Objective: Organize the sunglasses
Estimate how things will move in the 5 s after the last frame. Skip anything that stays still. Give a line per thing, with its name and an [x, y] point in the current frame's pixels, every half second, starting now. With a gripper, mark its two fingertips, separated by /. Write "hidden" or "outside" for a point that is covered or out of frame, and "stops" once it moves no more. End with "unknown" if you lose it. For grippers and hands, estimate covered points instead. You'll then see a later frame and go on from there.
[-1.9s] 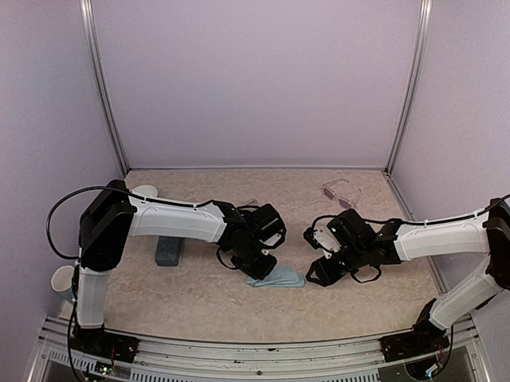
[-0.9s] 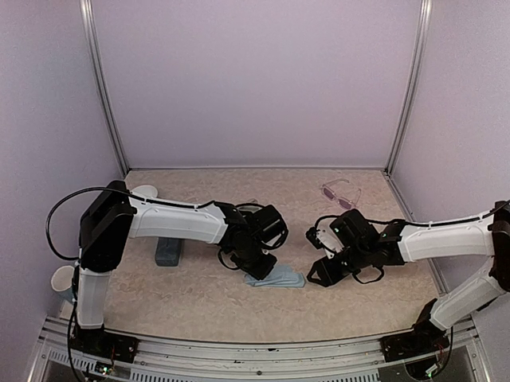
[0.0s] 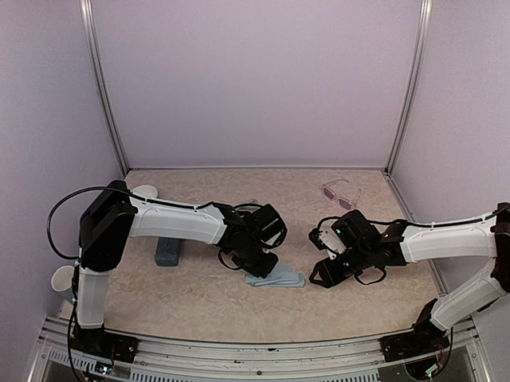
robot's left gripper: [265, 273]/[265, 273] [256, 266]/[262, 268] [239, 270]/[248, 274] [248, 276]/[256, 279] [246, 269]/[256, 273] [250, 277]/[251, 277] [254, 278]/[254, 278] [254, 278]/[254, 278] [255, 278]/[255, 278] [255, 278]/[255, 278] [252, 274]/[253, 274]
robot's right gripper: [311, 279]/[320, 274] [310, 279]/[320, 275] [307, 277]/[318, 273] [307, 277]/[318, 273] [306, 276]/[317, 272] [306, 278]/[316, 273] [290, 262]/[300, 257] [286, 265]/[295, 261] [280, 269]/[285, 266] [280, 269]/[280, 269] [281, 259]/[281, 259]

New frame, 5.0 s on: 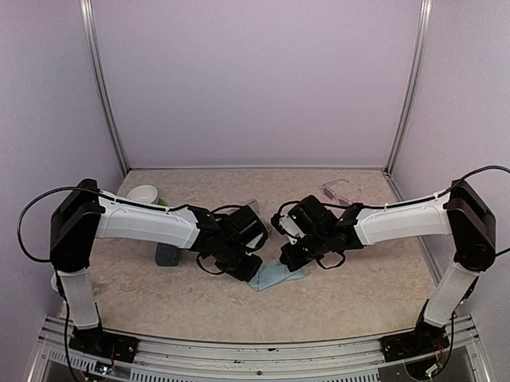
light blue cleaning cloth: [276, 275] [278, 263] [295, 272] [293, 279] [275, 251] [268, 274] [267, 280] stops
robot's left gripper: [252, 276]/[252, 276] [259, 251]/[260, 251] [260, 258]/[260, 258] [258, 259]/[268, 264] [229, 234]/[247, 242] [213, 237]/[229, 244] [240, 271]/[251, 281] [243, 263]/[251, 269] [244, 265]/[250, 269] [252, 272]/[252, 272] [250, 272]/[250, 272]
robot's right gripper: [281, 261]/[281, 261] [289, 243]/[289, 243] [303, 253]/[303, 253] [302, 251]/[302, 251] [272, 225]/[272, 225] [291, 253]/[310, 249] [308, 246]/[327, 243] [314, 251]/[333, 248] [311, 250]/[330, 247] [306, 249]/[324, 245] [286, 255]/[299, 250]

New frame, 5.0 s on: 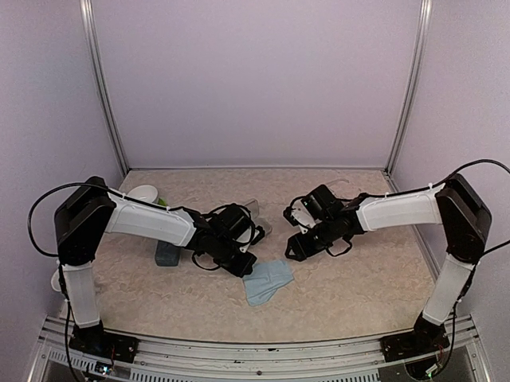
light blue cleaning cloth: [267, 280] [266, 281] [266, 282] [266, 272] [267, 248] [268, 236] [272, 254] [279, 271] [280, 279] [280, 284] [280, 285]
robot's left gripper: [250, 272]/[250, 272] [250, 272]/[250, 272] [250, 273]/[250, 273] [251, 267]/[251, 267] [255, 232]/[255, 232] [251, 224]/[251, 224] [256, 249]/[256, 249] [261, 272]/[261, 272] [262, 280]/[262, 280] [261, 285]/[262, 285] [260, 285]/[260, 285]
robot's right gripper: [286, 255]/[299, 250] [279, 260]/[286, 257] [278, 264]/[278, 264] [281, 260]/[281, 260] [283, 224]/[283, 224] [284, 216]/[284, 216] [292, 246]/[292, 246] [298, 269]/[298, 269] [299, 274]/[299, 274] stops

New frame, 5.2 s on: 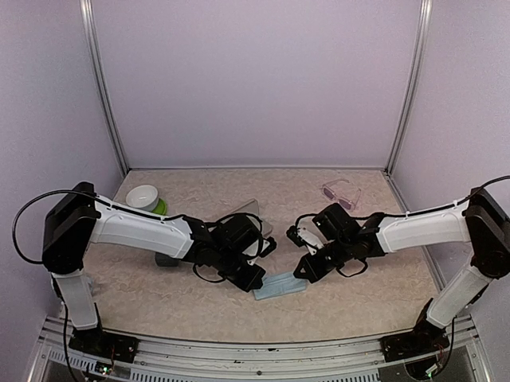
robot's left gripper: [260, 286]/[260, 286] [259, 287]/[259, 287] [259, 284]/[259, 284] [257, 284]/[259, 285] [254, 275]/[260, 279] [201, 184]/[233, 191] [225, 236]/[242, 258] [248, 281]/[255, 298] [252, 291]/[256, 304] [253, 295]/[256, 305] [258, 296]/[259, 301]
robot's right gripper: [296, 274]/[296, 274] [295, 275]/[295, 275] [294, 274]/[294, 274] [294, 275]/[297, 273] [296, 274]/[301, 271] [308, 257]/[320, 250] [310, 261]/[328, 260] [311, 280]/[327, 282] [311, 283]/[327, 285] [310, 283]/[324, 286] [302, 285]/[315, 288]

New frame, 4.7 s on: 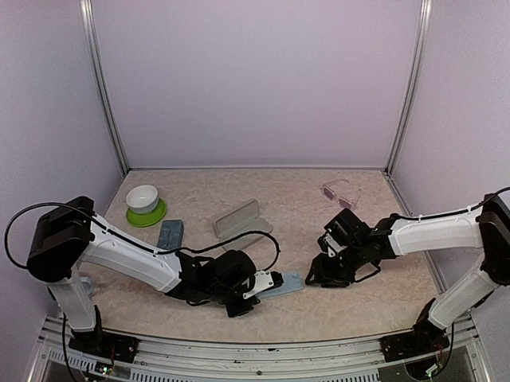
light blue cleaning cloth: [277, 285] [277, 285] [276, 285] [273, 283] [264, 272] [255, 257] [254, 247] [252, 241] [249, 242] stops
robot's left gripper: [255, 295]/[258, 303] [258, 297]/[259, 301] [258, 297]/[259, 301] [260, 298]/[260, 300] [252, 276]/[252, 277] [239, 256]/[239, 256] [239, 250]/[240, 251] [234, 239]/[235, 239] [230, 237]/[230, 237] [226, 239]/[226, 239] [223, 238]/[223, 238]
robot's right gripper: [307, 282]/[321, 284] [297, 287]/[308, 289] [297, 289]/[299, 289] [297, 282]/[297, 282] [285, 259]/[285, 259] [274, 247]/[274, 247] [272, 235]/[272, 235] [268, 229]/[268, 229] [264, 228]/[264, 228] stops

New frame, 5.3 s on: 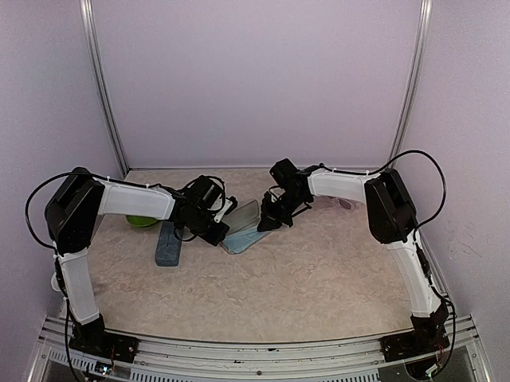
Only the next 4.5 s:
pink sunglasses: [339, 196] [339, 196] [339, 196] [339, 196] [339, 196] [339, 196] [339, 196] [340, 195] [338, 190] [323, 183]
robot's left gripper: [222, 238]/[223, 238] [224, 235]/[224, 235] [221, 232]/[225, 235] [219, 228]/[226, 232] [218, 224]/[227, 229] [200, 206]/[213, 213] [186, 207]/[199, 213] [193, 207]/[206, 213] [201, 198]/[214, 203] [196, 188]/[210, 192]
robot's right gripper: [260, 229]/[260, 229] [260, 225]/[260, 225] [257, 222]/[262, 225] [257, 222]/[265, 227] [271, 207]/[282, 211] [338, 189]/[351, 195] [352, 196]/[364, 202] [355, 200]/[360, 203] [357, 202]/[357, 202] [341, 182]/[342, 182]

